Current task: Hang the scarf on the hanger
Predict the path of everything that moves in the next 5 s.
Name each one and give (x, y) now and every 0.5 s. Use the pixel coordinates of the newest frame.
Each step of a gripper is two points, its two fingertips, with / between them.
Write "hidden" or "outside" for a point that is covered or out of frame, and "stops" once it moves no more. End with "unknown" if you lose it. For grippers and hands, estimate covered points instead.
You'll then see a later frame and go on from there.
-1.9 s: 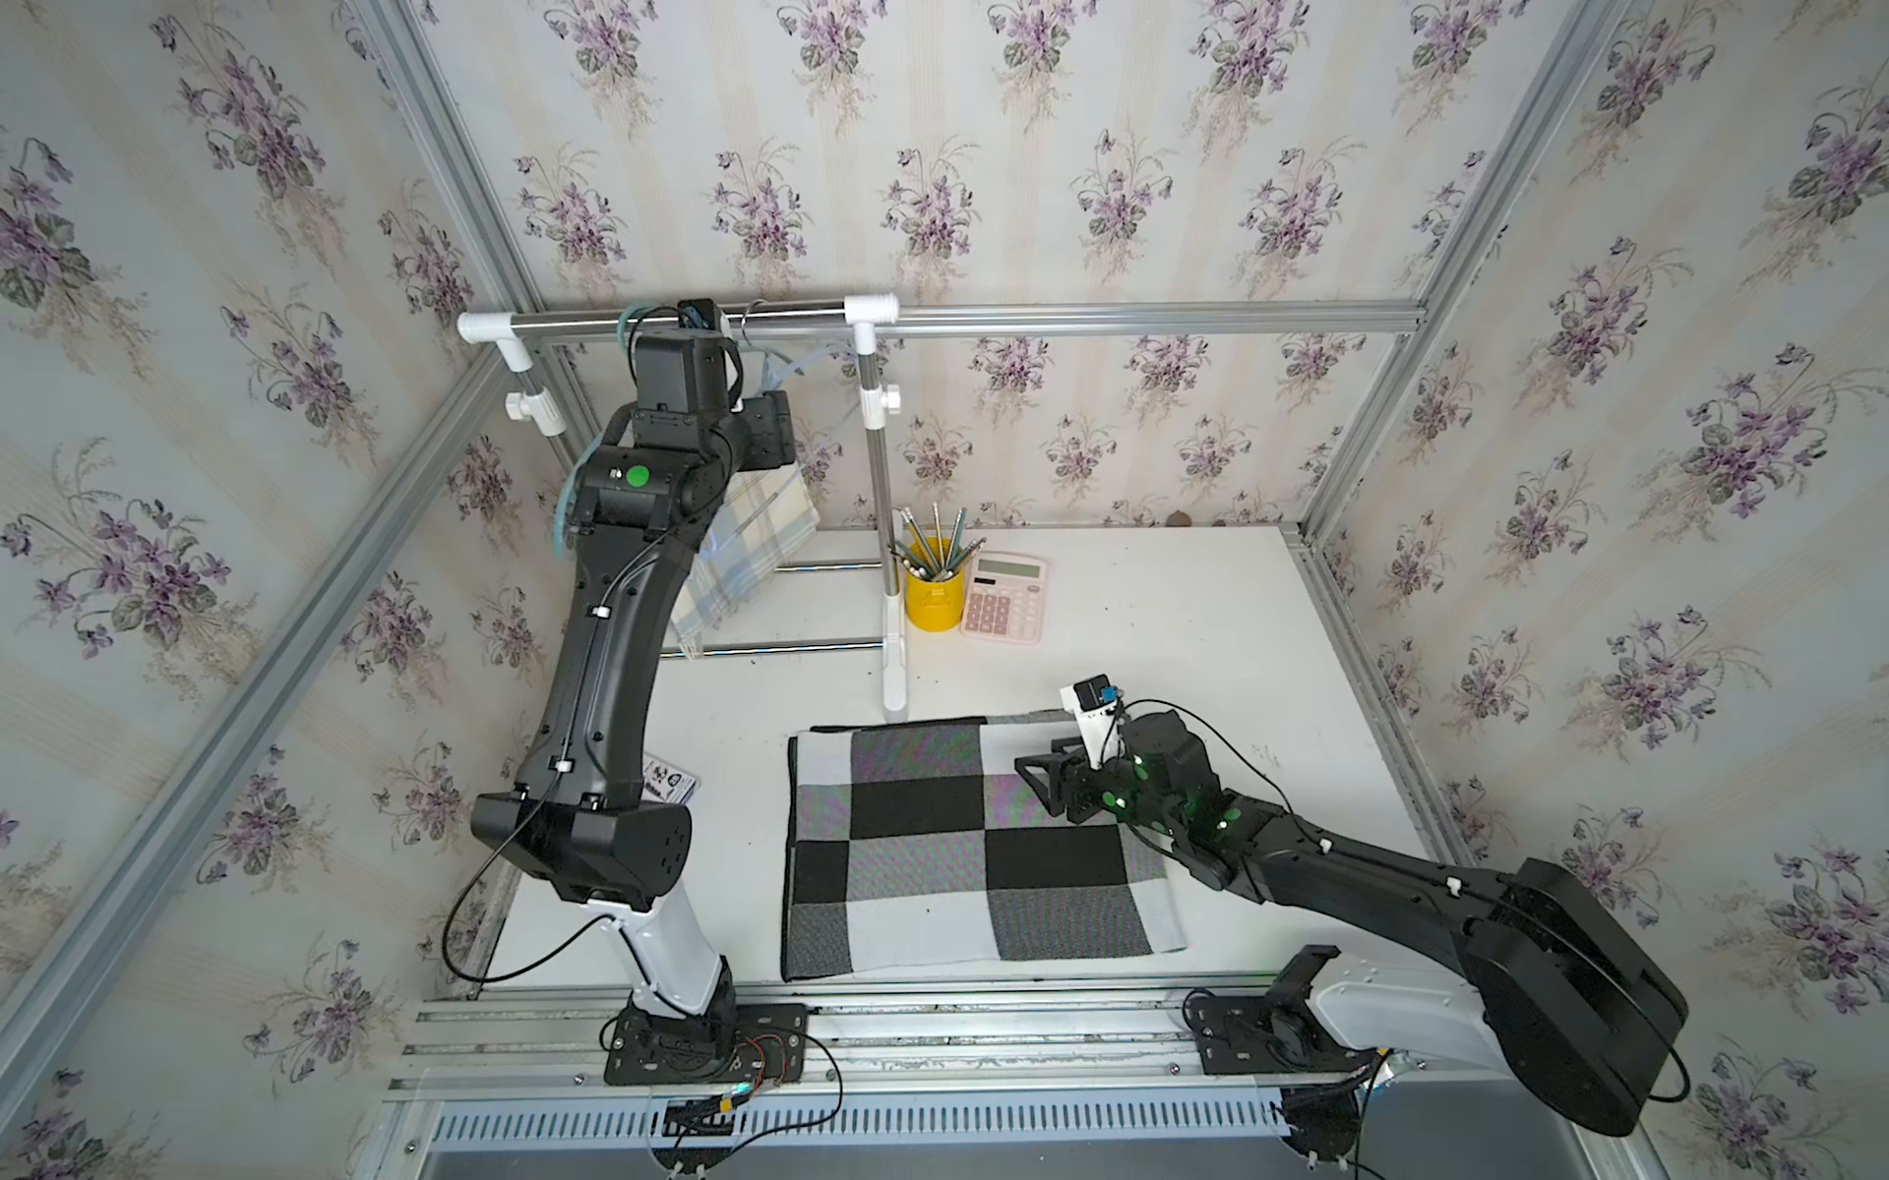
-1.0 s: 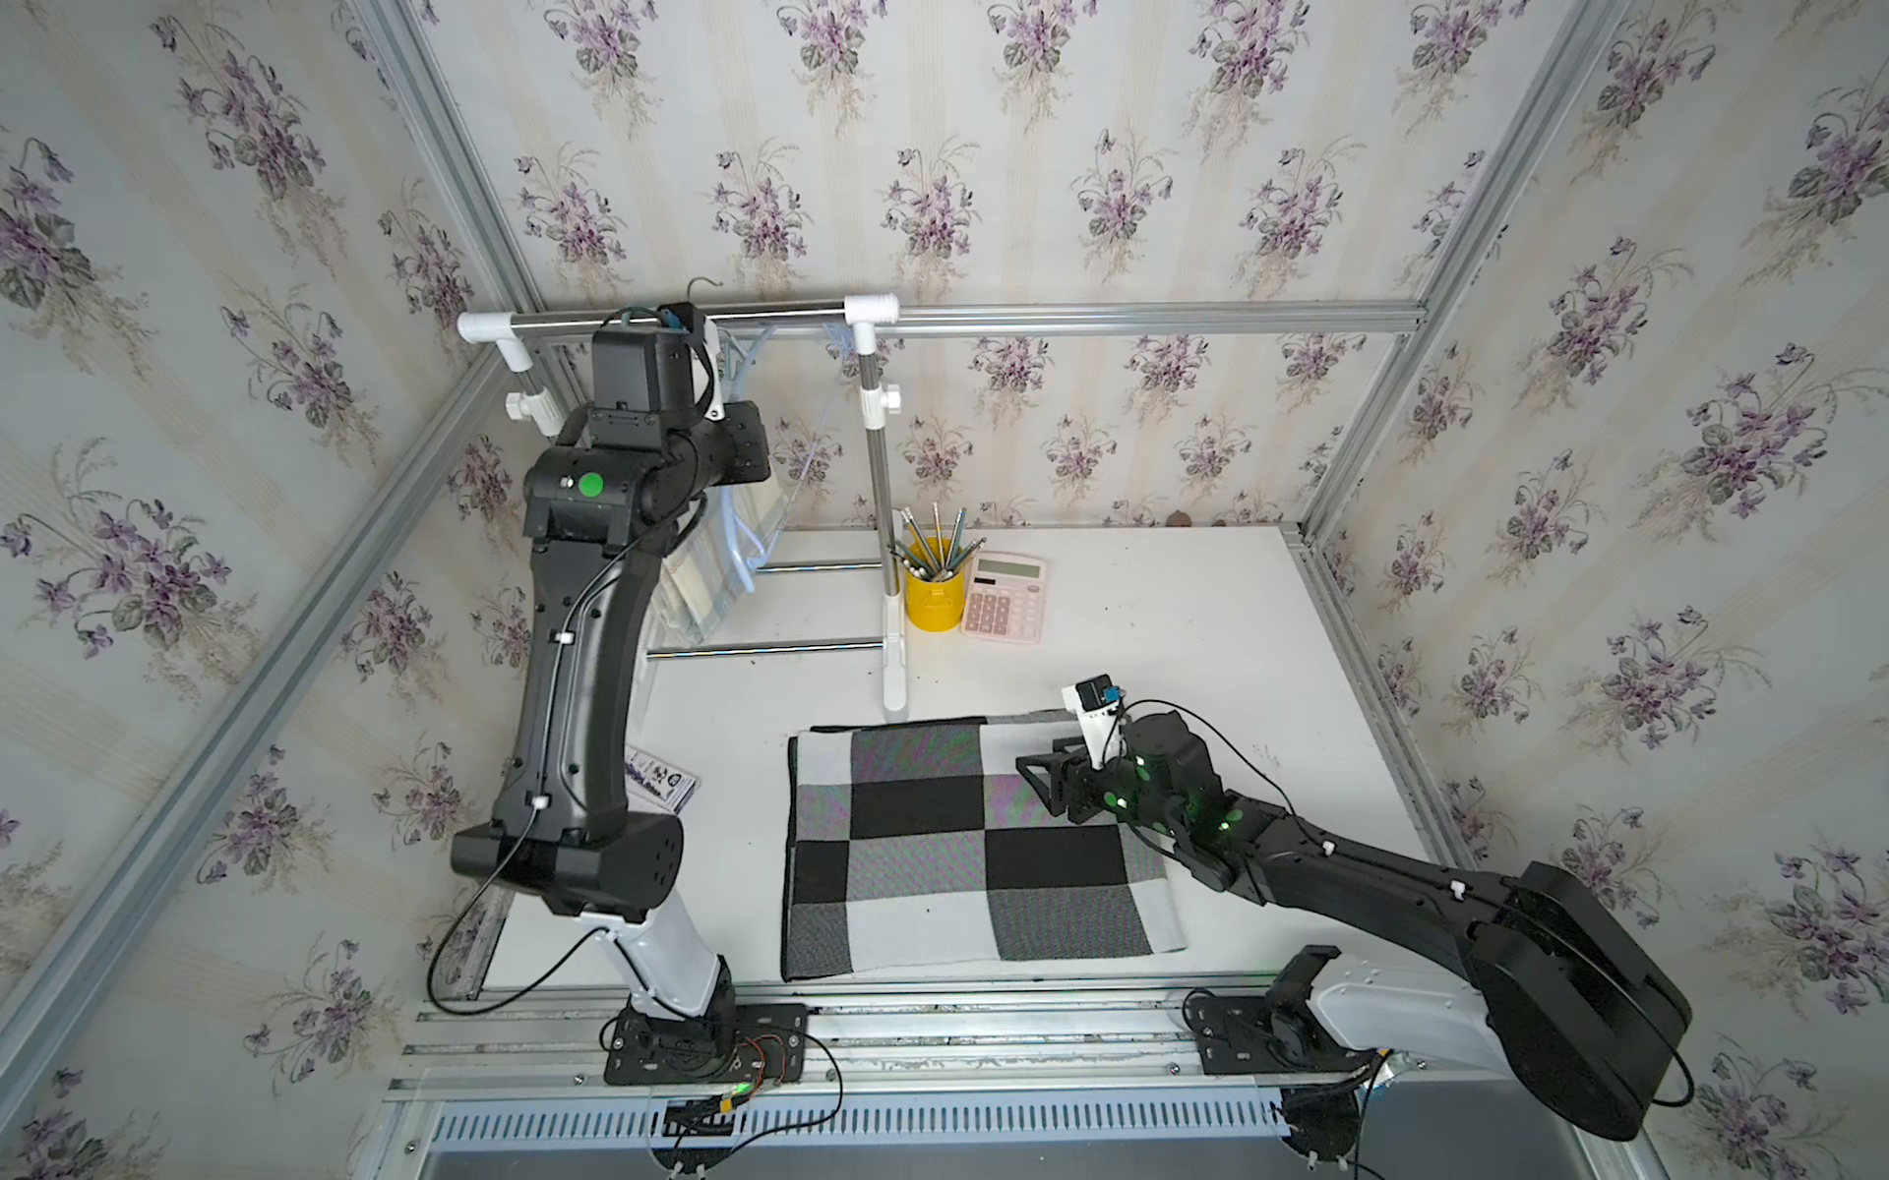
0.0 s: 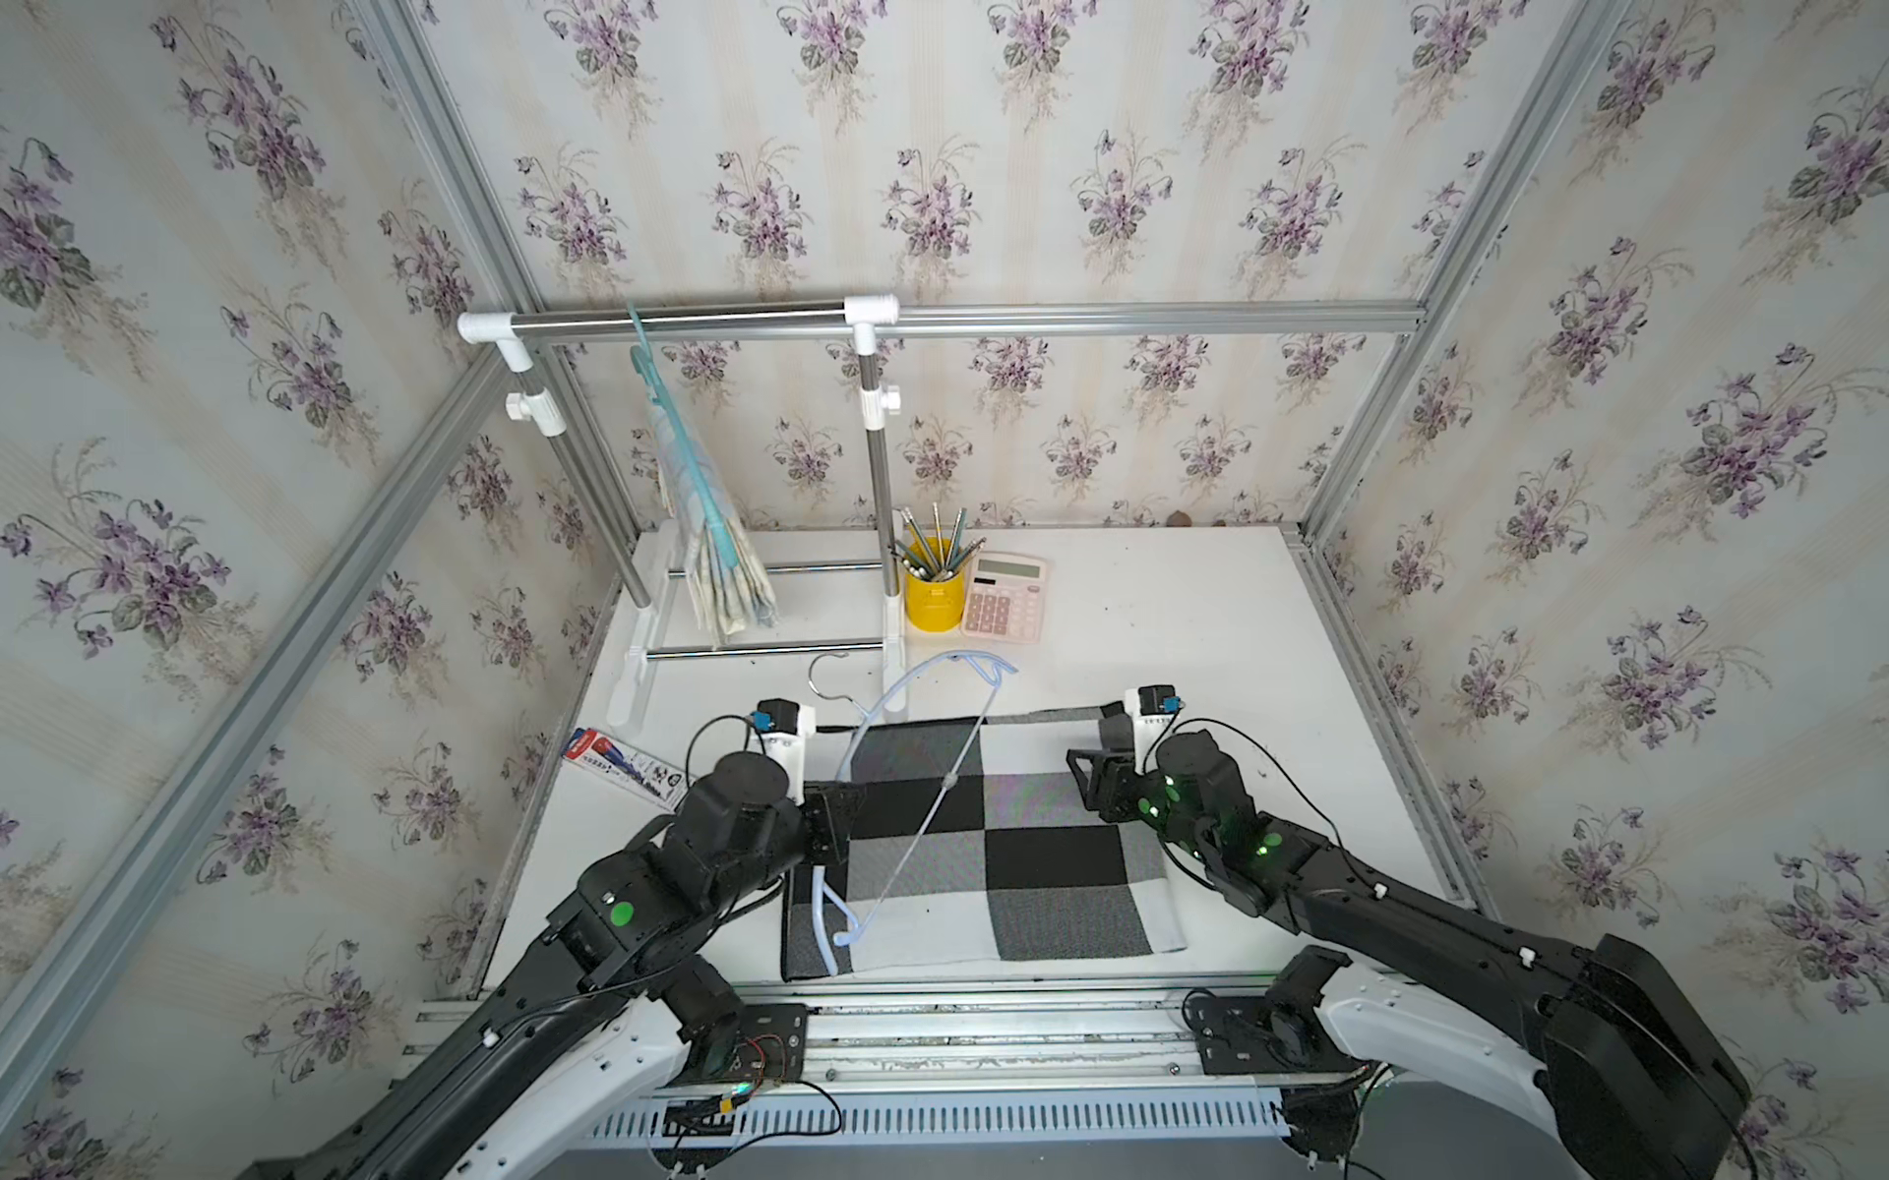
black and grey checkered scarf: (977, 844) (967, 844) (944, 845) (908, 847) (916, 841) (925, 838) (927, 838) (930, 838) (936, 838) (942, 841) (957, 844)
light blue hanger: (897, 788) (956, 804) (1001, 818) (995, 820) (1003, 820) (1009, 822) (1010, 823) (1016, 826) (1021, 832) (1028, 838) (1040, 844)
robot's left gripper: (856, 789)/(863, 788) (958, 815)/(966, 815) (971, 826)/(978, 825) (969, 837)/(977, 837) (979, 842)/(986, 841) (980, 845)/(987, 844) (978, 846)/(985, 846) (987, 849)/(994, 849) (993, 855)/(1000, 855) (997, 860)/(1004, 860) (1009, 859)/(1016, 860)
robot's right gripper: (1070, 754)/(1109, 752) (1133, 795)/(1178, 811) (1047, 782)/(1050, 783) (962, 809)/(965, 811) (965, 775)/(978, 787) (1004, 777)/(1026, 786) (1022, 884)/(1043, 883) (998, 837)/(1001, 838) (986, 830)/(998, 834) (1039, 781)/(1058, 792) (1045, 720)/(1064, 734)

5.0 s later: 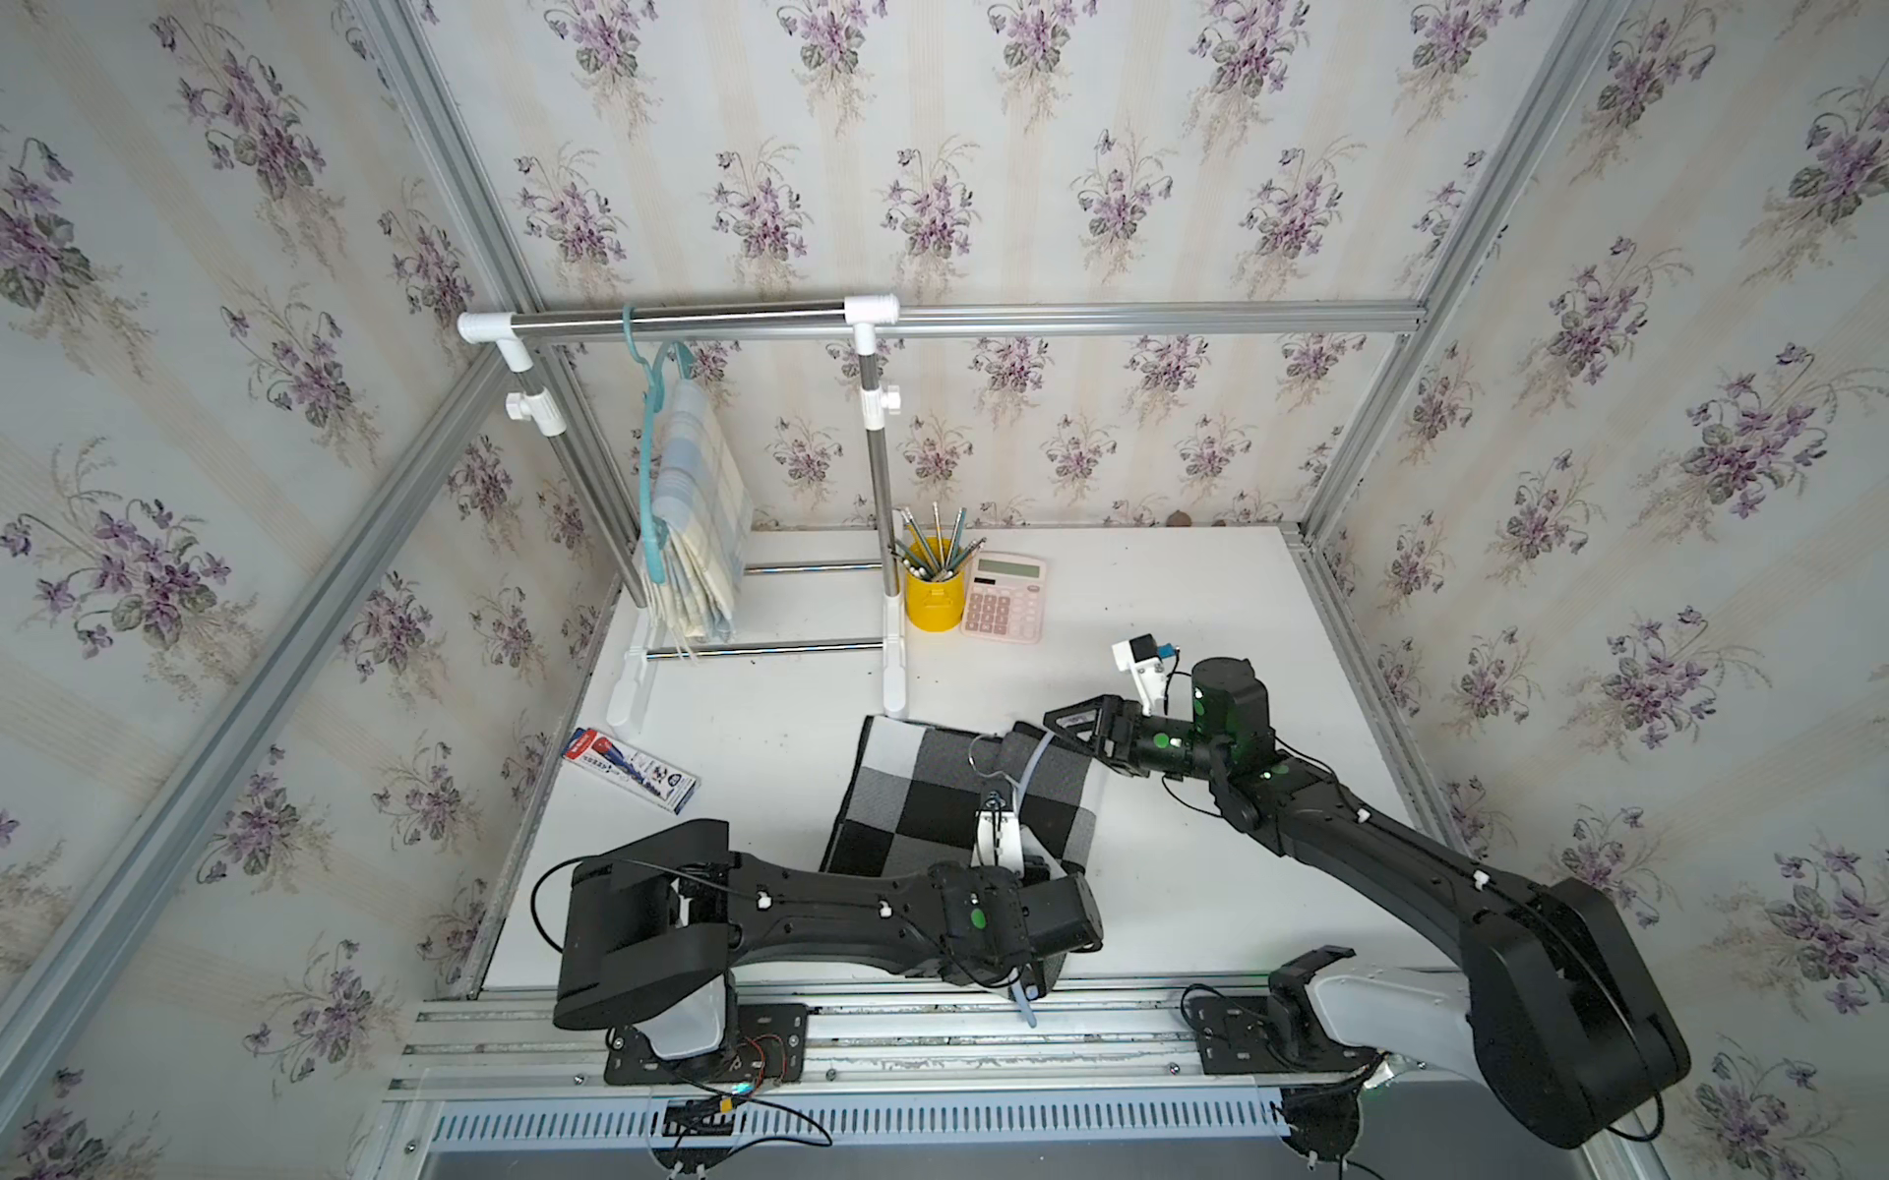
black and grey checkered scarf: (956, 844) (962, 844) (971, 849) (980, 855) (983, 864) (993, 864) (979, 860) (962, 849) (967, 831) (1003, 822) (1005, 823)
light blue hanger: (1039, 844) (1048, 847) (1057, 850) (1066, 855) (1077, 870) (1077, 870) (1067, 862) (1054, 855) (1056, 829) (1058, 802) (1055, 799)
robot's left gripper: (1008, 860)/(1015, 860) (1019, 859)/(1026, 860) (1018, 867)/(1034, 870) (1005, 870)/(1060, 893) (995, 841)/(1048, 846) (1045, 861)/(1054, 861) (1045, 835)/(1048, 835) (952, 736)/(955, 735) (923, 810)/(925, 809) (961, 828)/(964, 827) (971, 806)/(973, 805)
robot's right gripper: (1046, 720)/(1065, 733) (1035, 763)/(1054, 779) (1023, 765)/(1025, 768) (1050, 765)/(1051, 769) (1061, 785)/(1062, 789) (1063, 785)/(1063, 788) (1062, 783)/(1062, 786) (1045, 766)/(1044, 770) (1060, 740)/(1057, 744) (1054, 698)/(1052, 702) (1048, 700)/(1045, 704)

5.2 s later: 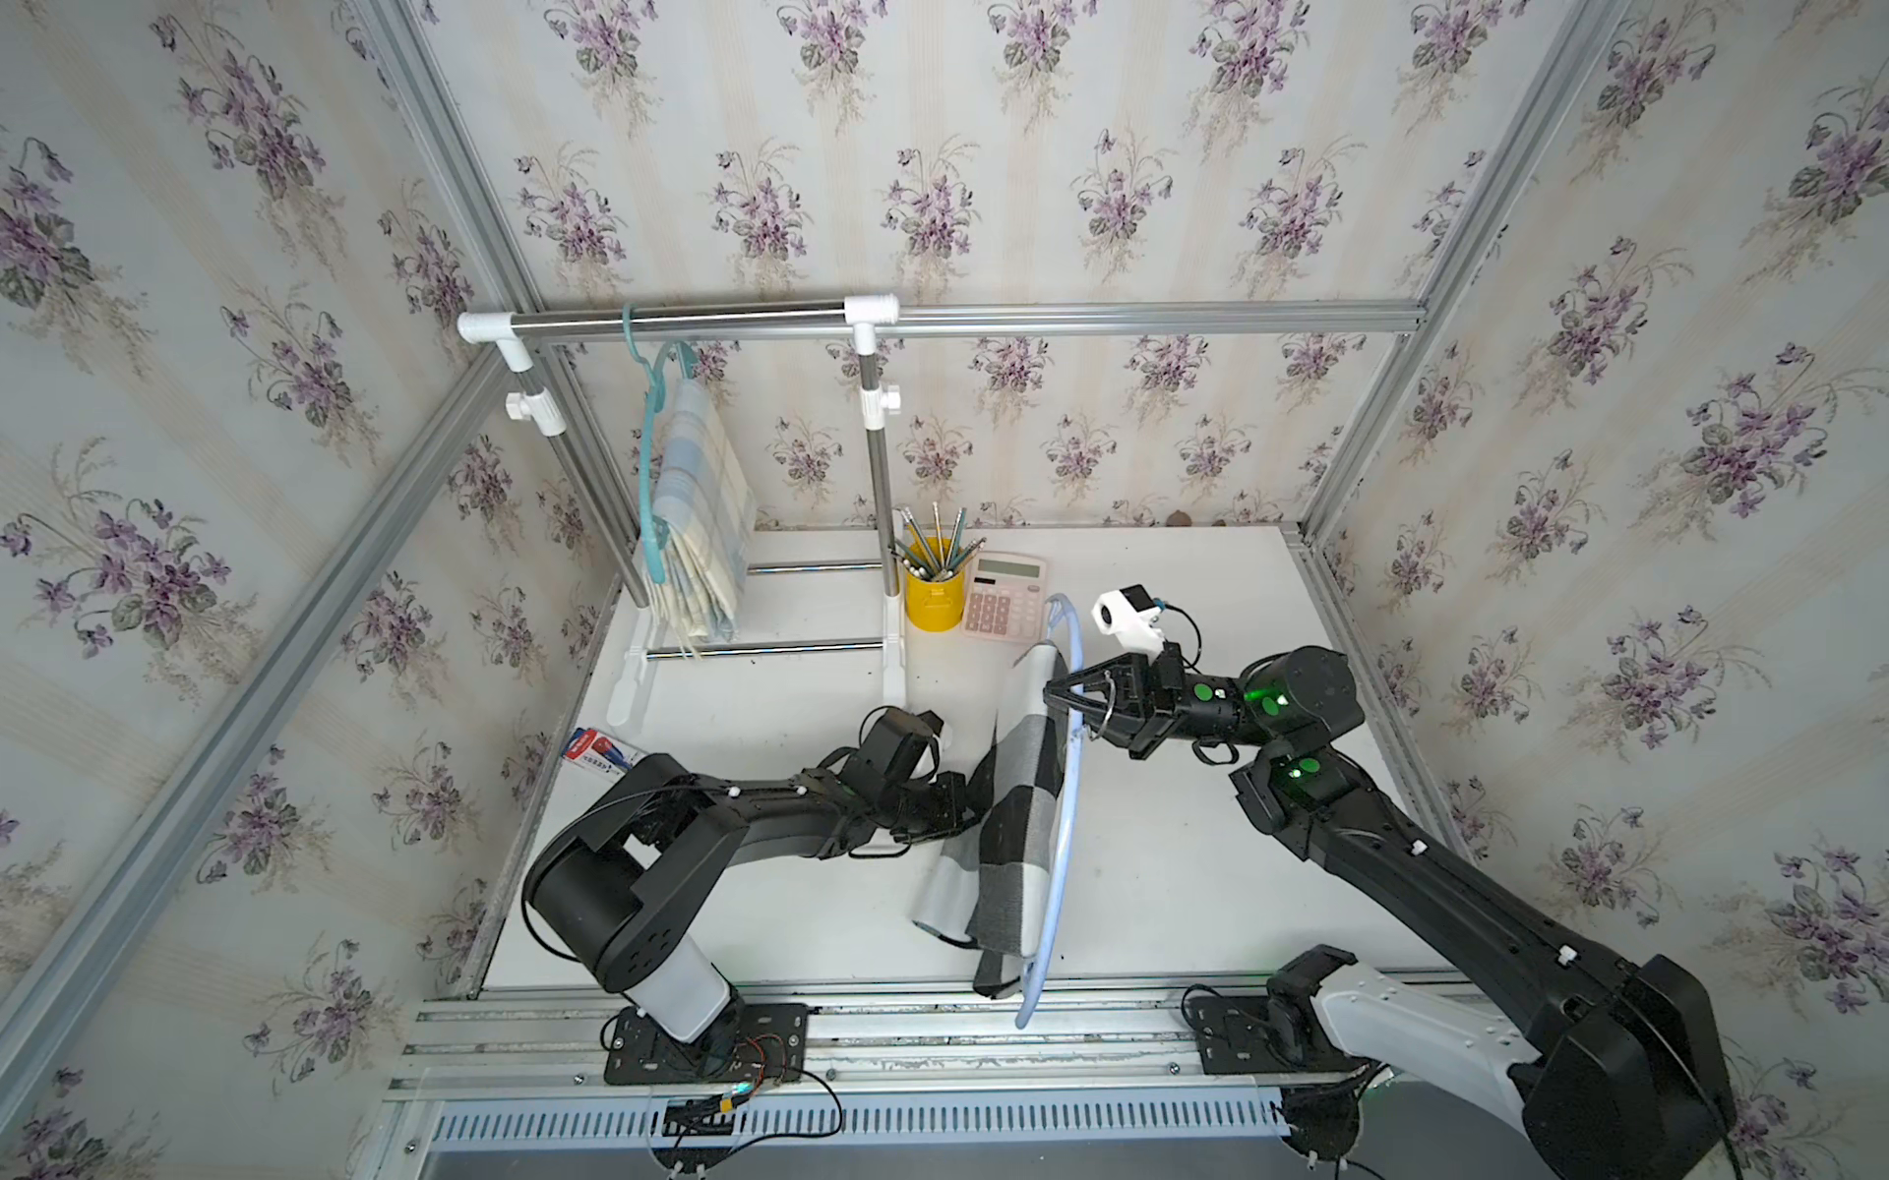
black and grey checkered scarf: (1001, 823) (985, 833) (933, 797) (938, 812) (960, 819) (995, 823) (992, 814) (969, 756) (910, 702) (861, 680) (880, 684)
light blue hanger: (1054, 799) (1046, 810) (1042, 814) (1044, 806) (1042, 799) (1036, 794) (1030, 788) (977, 734) (920, 678) (892, 655) (900, 655)
robot's left gripper: (977, 819)/(980, 818) (979, 818)/(981, 817) (907, 713)/(909, 713) (877, 727)/(880, 727) (895, 785)/(897, 784) (837, 691)/(883, 683) (1008, 782)/(1054, 806) (1030, 783)/(1036, 786) (947, 697)/(952, 697) (936, 671)/(941, 672) (948, 662)/(953, 662)
robot's right gripper: (1048, 690)/(1045, 695) (1038, 700)/(1036, 705) (1033, 712)/(1031, 716) (1035, 704)/(1033, 709) (1036, 694)/(1034, 699) (1028, 684)/(1025, 689) (1023, 675)/(1021, 680) (1025, 658)/(1016, 672) (1049, 655)/(1034, 673) (938, 751)/(939, 762) (912, 736)/(904, 753)

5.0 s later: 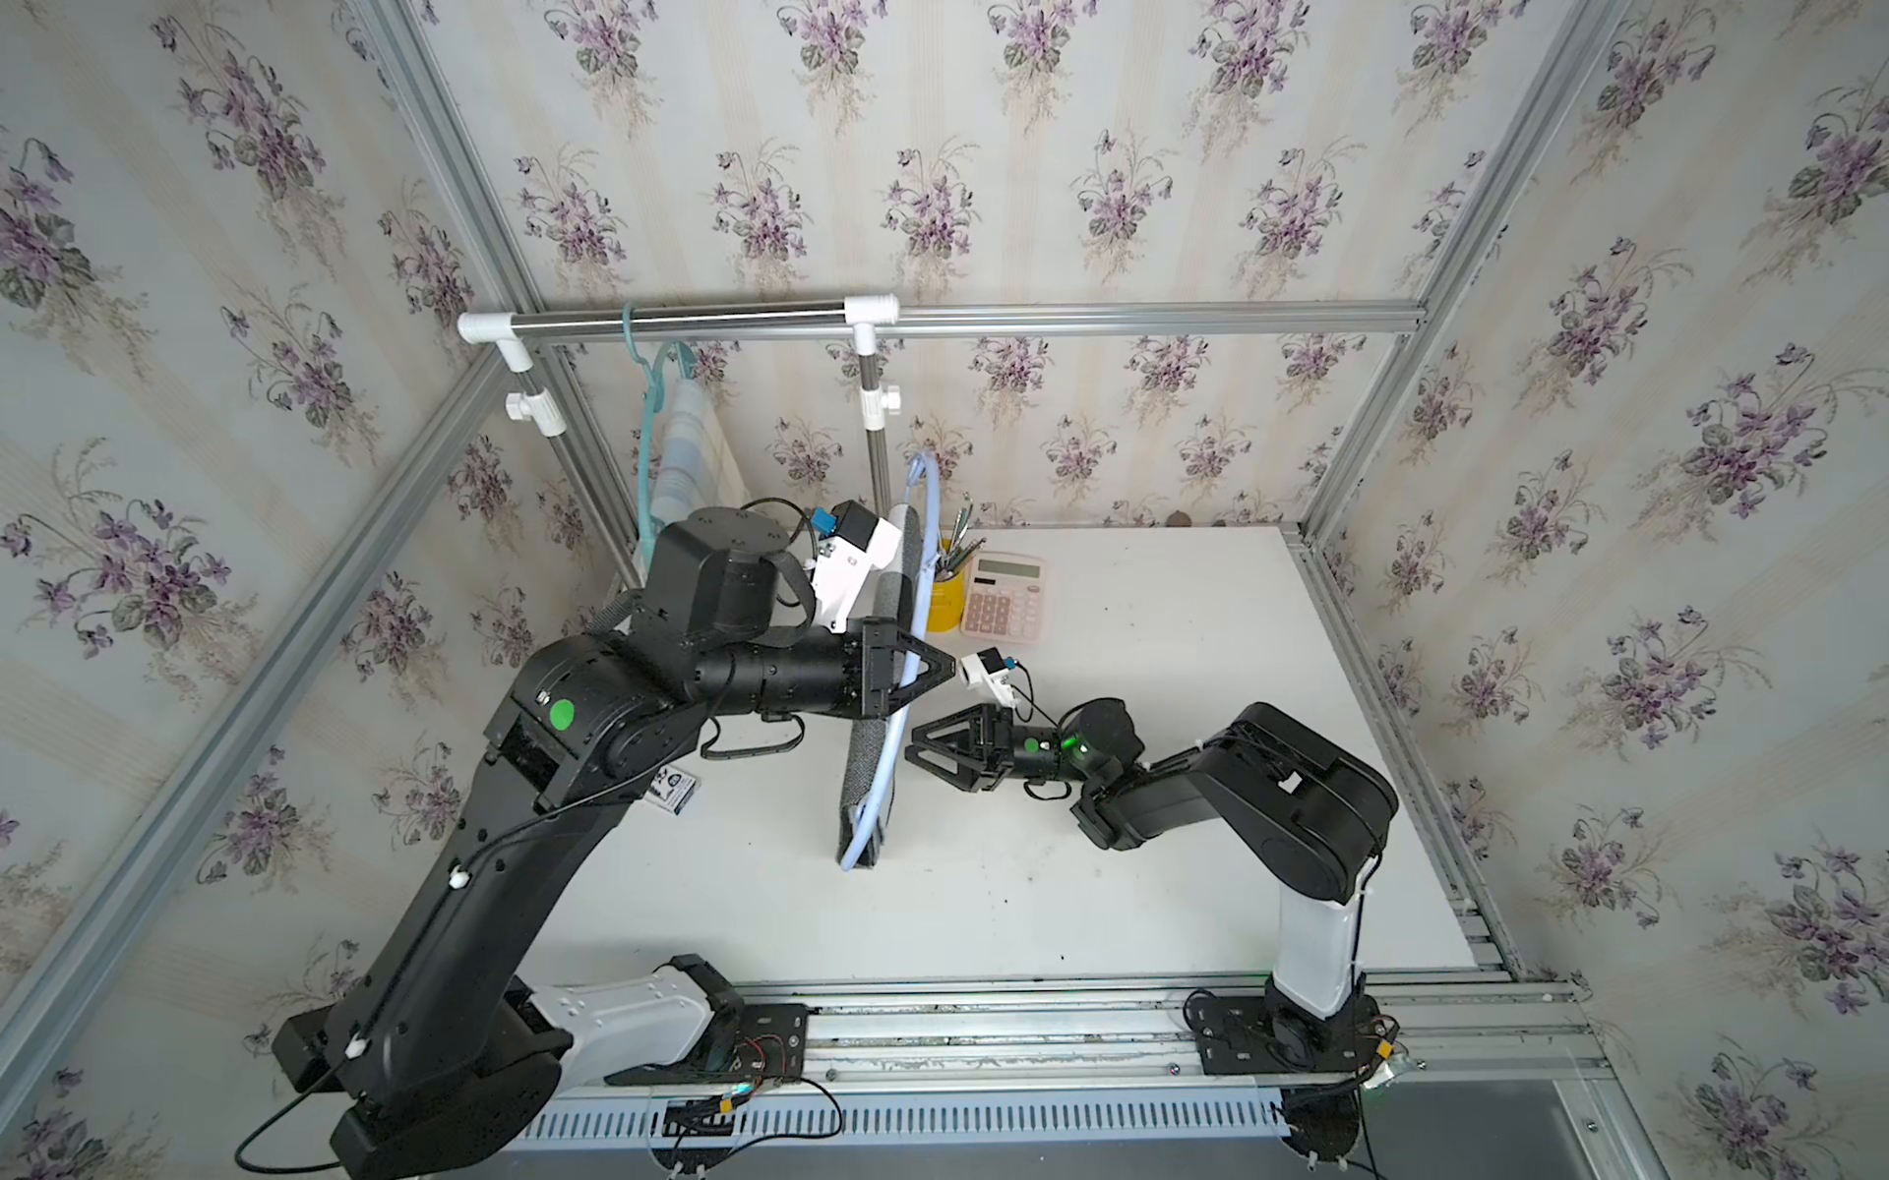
black and grey checkered scarf: (880, 684) (883, 684) (877, 684) (872, 702) (877, 717) (867, 699) (836, 641) (817, 587) (823, 561) (829, 534) (810, 531)
light blue hanger: (900, 655) (903, 652) (894, 652) (881, 661) (873, 664) (860, 646) (829, 574) (812, 495) (813, 475) (815, 454) (790, 457)
robot's left gripper: (948, 663)/(952, 663) (947, 658)/(951, 658) (945, 657)/(949, 657) (925, 656)/(929, 656) (916, 655)/(920, 654) (911, 646)/(915, 645) (860, 547)/(863, 544) (836, 427)/(838, 423) (827, 413)/(829, 409) (806, 468)/(831, 421) (662, 715)/(737, 685)
robot's right gripper: (913, 736)/(906, 754) (898, 734)/(889, 757) (882, 745)/(882, 746) (896, 768)/(895, 770) (907, 776)/(907, 778) (910, 767)/(908, 781) (1017, 713)/(1010, 738) (1038, 728)/(1029, 751) (1050, 734)/(1038, 754) (1061, 734)/(1048, 750) (1115, 667)/(1157, 674)

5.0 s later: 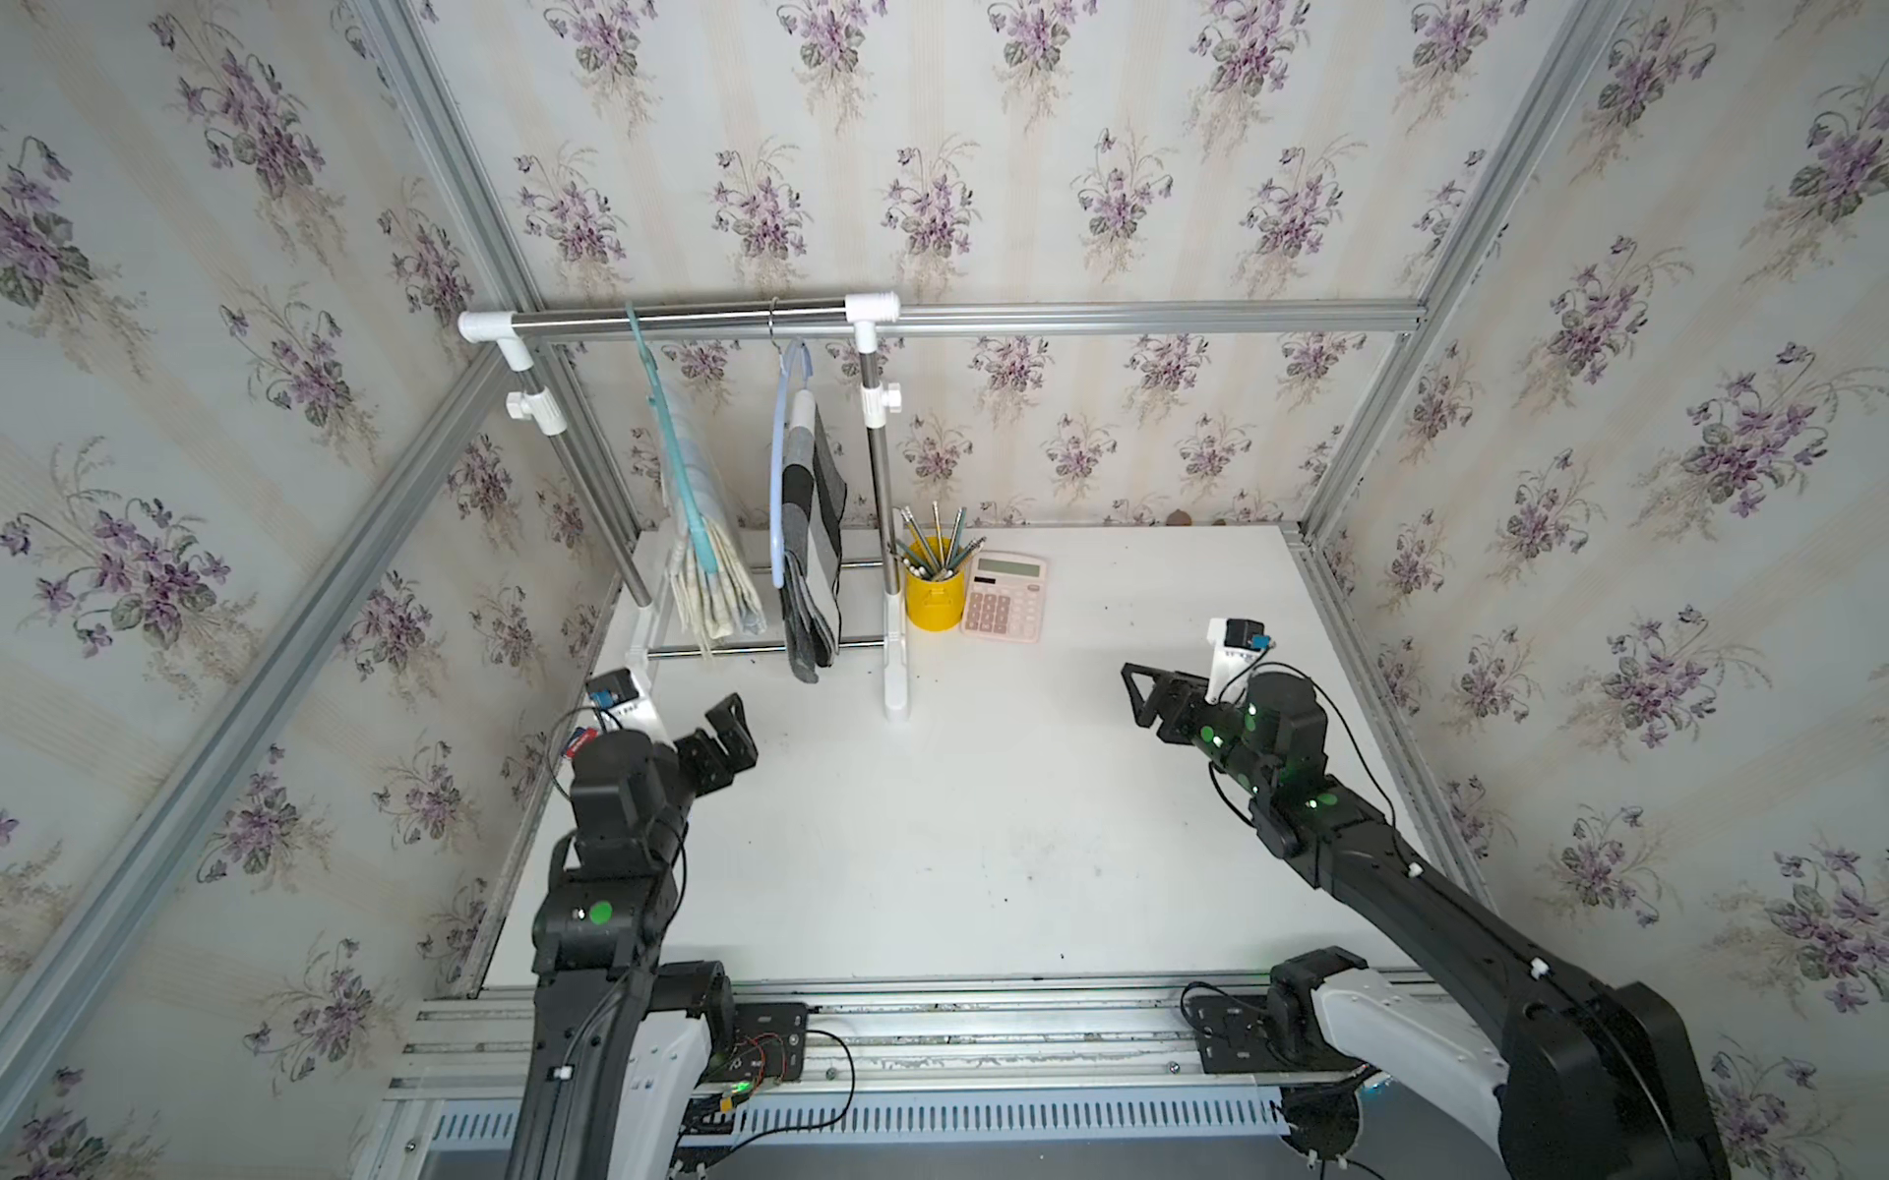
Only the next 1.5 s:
robot's left gripper: (662, 728)/(738, 699) (674, 735)/(746, 717) (713, 686)/(782, 685) (716, 684)/(785, 685)
robot's right gripper: (1124, 669)/(1170, 677) (1193, 711)/(1269, 718) (1214, 686)/(1291, 700) (1204, 665)/(1279, 674)

